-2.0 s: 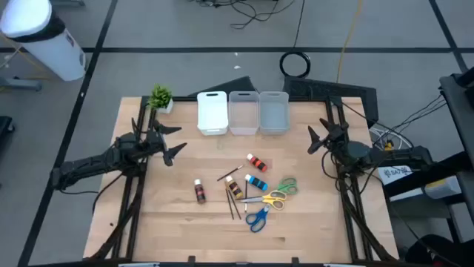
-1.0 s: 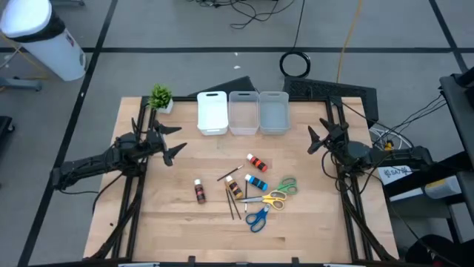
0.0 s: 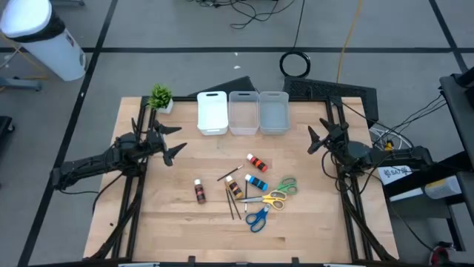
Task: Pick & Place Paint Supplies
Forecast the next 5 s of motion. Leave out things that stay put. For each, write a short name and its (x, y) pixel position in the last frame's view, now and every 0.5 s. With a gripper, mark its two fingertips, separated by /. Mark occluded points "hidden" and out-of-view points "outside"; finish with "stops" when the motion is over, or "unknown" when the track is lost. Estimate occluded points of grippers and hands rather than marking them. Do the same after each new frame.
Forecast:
robot's right gripper: (308, 127)/(319, 120) (308, 127)/(319, 120) (308, 127)/(319, 120) (308, 127)/(319, 120) (308, 127)/(319, 120) (308, 127)/(319, 120) (308, 127)/(319, 120) (306, 128)/(314, 123) (309, 126)/(312, 123) (288, 152)/(289, 145) (262, 174)/(265, 163)

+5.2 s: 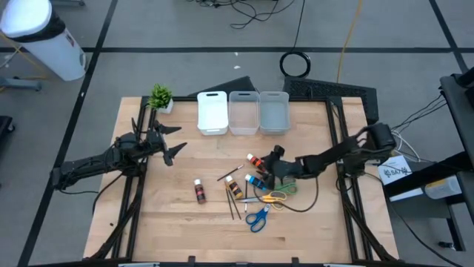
red paint bottle: (257, 162) (253, 157) (248, 151) (246, 151) (243, 150) (242, 150) (239, 149) (227, 130) hidden hidden hidden
robot's left gripper: (182, 128)/(187, 144) (180, 127)/(183, 142) (175, 120)/(176, 132) (210, 128)/(213, 142) (239, 141)/(240, 159) (239, 143)/(239, 160) (238, 146)/(238, 153) (223, 122)/(225, 128) (203, 95)/(208, 99) (201, 99)/(205, 102) (203, 100)/(207, 103)
robot's right gripper: (256, 170)/(259, 159) (256, 167)/(258, 160) (246, 150)/(248, 145) (242, 153)/(242, 147) (242, 153)/(242, 147) (242, 153)/(242, 148) (242, 155)/(242, 149) (243, 156)/(244, 146) stops

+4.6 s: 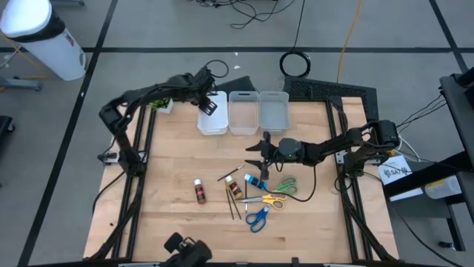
blue paint bottle: (256, 182) (256, 182) (256, 182) (256, 182) (256, 182) (255, 182) (254, 182) (242, 177) (241, 177) (240, 177) (236, 167)
robot's left gripper: (201, 100)/(205, 104) (202, 100)/(207, 103) (201, 98)/(207, 104) (205, 91)/(212, 96) (223, 117)/(227, 126) (226, 134)/(228, 143) (227, 152)/(228, 162) (230, 160)/(231, 169) (233, 170)/(233, 180) (237, 171)/(236, 181) (231, 164)/(231, 170)
robot's right gripper: (244, 159)/(245, 150) (244, 159)/(245, 150) (244, 159)/(245, 150) (246, 164)/(247, 154) (255, 187)/(255, 174) (255, 189)/(257, 177) (255, 186)/(256, 181) (241, 178)/(241, 173) stops

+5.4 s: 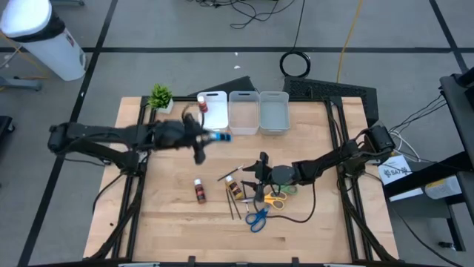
blue paint bottle: (219, 136) hidden hidden hidden hidden (218, 102) stops
robot's left gripper: (214, 130)/(216, 136) (210, 96)/(214, 100) (214, 97)/(218, 100) (216, 100)/(220, 104) (213, 96)/(222, 106) (216, 101)/(225, 117) (214, 136)/(215, 156) (185, 153)/(180, 175) (182, 159)/(175, 181) (182, 158)/(174, 180) (185, 159)/(178, 181)
robot's right gripper: (240, 182)/(242, 171) (240, 179)/(242, 168) (241, 177)/(243, 168) (241, 177)/(243, 168) (241, 177)/(243, 168) (243, 191)/(244, 181) (237, 202)/(239, 192) (239, 193)/(243, 183) (236, 193)/(239, 183) (234, 192)/(236, 183) (233, 189)/(234, 183)

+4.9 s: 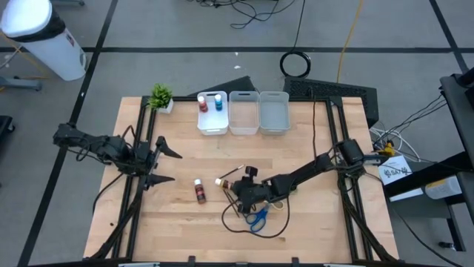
ochre paint bottle: (227, 185) (235, 182) (243, 179) (244, 179) (245, 179) (244, 178) (241, 175) (221, 147) (213, 114) hidden hidden
robot's left gripper: (183, 158)/(175, 180) (199, 162)/(193, 184) (214, 153)/(214, 174) (231, 163)/(229, 185) (240, 164)/(239, 185) (240, 173)/(239, 181) (237, 168)/(237, 175) (214, 141)/(216, 148) (207, 108)/(211, 114) (213, 107)/(216, 111) (217, 116)/(221, 120)
robot's right gripper: (233, 190)/(234, 184) (242, 181)/(244, 175) (250, 185)/(251, 179) (250, 185)/(251, 179) (250, 185)/(251, 179) (250, 186)/(251, 179) (250, 185)/(251, 177) (250, 186)/(251, 177) (249, 181)/(250, 172) stops

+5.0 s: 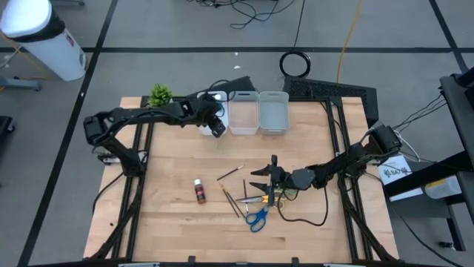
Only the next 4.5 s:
reddish-brown paint bottle: (199, 191) (199, 191) (199, 191) (199, 191) (200, 191) (209, 190) (216, 193) (221, 195) (226, 192) (226, 193)
robot's left gripper: (217, 116)/(221, 120) (219, 119)/(223, 123) (215, 114)/(225, 125) (202, 164)/(206, 179) (189, 193)/(194, 207) (209, 184)/(213, 198) (215, 188)/(218, 202) (218, 194)/(224, 207) (215, 192)/(222, 204) (218, 192)/(224, 203)
robot's right gripper: (249, 182)/(250, 174) (249, 182)/(250, 174) (249, 182)/(250, 174) (250, 185)/(250, 177) (249, 183)/(250, 175) (249, 183)/(250, 176) (249, 185)/(250, 177) (249, 185)/(250, 177) (249, 185)/(250, 177) (240, 190)/(241, 183)

